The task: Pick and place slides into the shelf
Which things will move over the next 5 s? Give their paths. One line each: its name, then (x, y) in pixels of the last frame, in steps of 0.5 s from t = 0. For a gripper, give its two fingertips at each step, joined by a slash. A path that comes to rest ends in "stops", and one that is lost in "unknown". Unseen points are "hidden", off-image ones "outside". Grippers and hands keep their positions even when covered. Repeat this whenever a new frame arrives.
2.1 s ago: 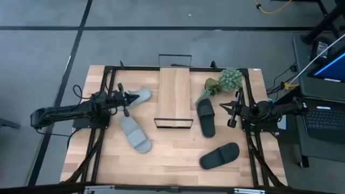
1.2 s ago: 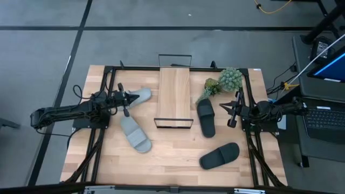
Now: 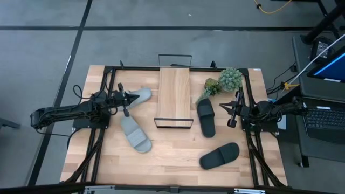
robot's left gripper: (140, 96)/(140, 96) (140, 96)/(140, 96) (140, 96)/(140, 96) (140, 96)/(140, 96) (140, 96)/(140, 96) (140, 96)/(140, 96) (140, 109)/(140, 109) (141, 104)/(141, 104) stops

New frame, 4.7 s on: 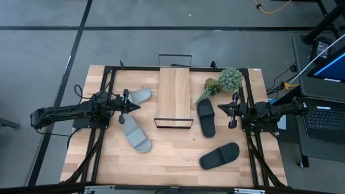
robot's left gripper: (141, 108)/(141, 108) (140, 104)/(140, 104) (140, 98)/(140, 98) (137, 89)/(137, 89) (128, 83)/(130, 85) (122, 88)/(125, 89) (117, 91)/(121, 91) (119, 98)/(123, 98) (117, 103)/(122, 103) (120, 105)/(124, 104) (120, 104)/(124, 103)
robot's right gripper: (218, 106)/(218, 106) (220, 100)/(220, 99) stops

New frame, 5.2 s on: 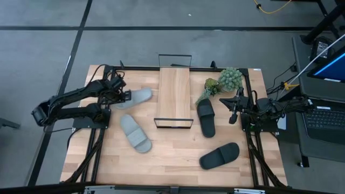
light gray slide sandal: (133, 99) (136, 96) (139, 95) (143, 93) stops
robot's left gripper: (121, 102)/(125, 102) (126, 101)/(129, 101) (130, 97)/(134, 97) (129, 95)/(132, 95) (131, 95)/(135, 96) (131, 92)/(134, 92) (131, 93)/(133, 92) (131, 93)/(134, 92) (132, 93)/(134, 93) (134, 96)/(136, 95) (135, 95)/(137, 94)

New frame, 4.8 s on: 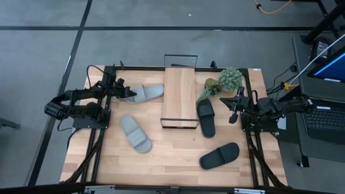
light gray slide sandal: (144, 93) (144, 93) (144, 89) (140, 84) (141, 72) (145, 68) (153, 76) (163, 85) (173, 93) (178, 102) (178, 108)
robot's left gripper: (135, 95)/(137, 95) (135, 93)/(136, 92) (134, 88)/(134, 88) (132, 84)/(132, 84) (131, 72)/(131, 72) (135, 71)/(135, 71) (141, 78)/(141, 78) (153, 86)/(153, 86) (164, 92)/(164, 92) (167, 102)/(167, 102) (170, 108)/(170, 108)

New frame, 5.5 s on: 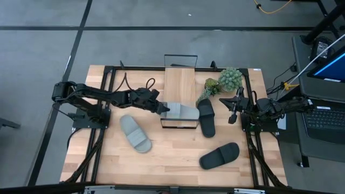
robot's left gripper: (169, 110)/(169, 110) (170, 112)/(170, 112) (170, 113)/(170, 113) (167, 115)/(167, 115) (167, 114)/(167, 114) (166, 113)/(167, 114) (165, 113)/(167, 113) (165, 114)/(167, 115) (164, 114)/(166, 114) (162, 113)/(164, 113) (157, 101)/(159, 102)

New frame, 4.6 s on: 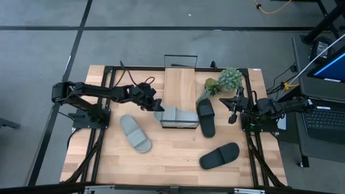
light gray slide sandal: (135, 134) (135, 134) (135, 134) (135, 134) (135, 134) (135, 134) (137, 135) (138, 136) (135, 132) (131, 123) (129, 109)
robot's left gripper: (162, 111)/(164, 111) (156, 101)/(158, 102) (149, 113)/(149, 115) (144, 122)/(144, 124) (138, 129)/(140, 131) (136, 127)/(137, 130) (136, 133)/(138, 135) (136, 137)/(138, 139) (138, 139)/(138, 139) (129, 121)/(129, 121) (129, 111)/(129, 111)

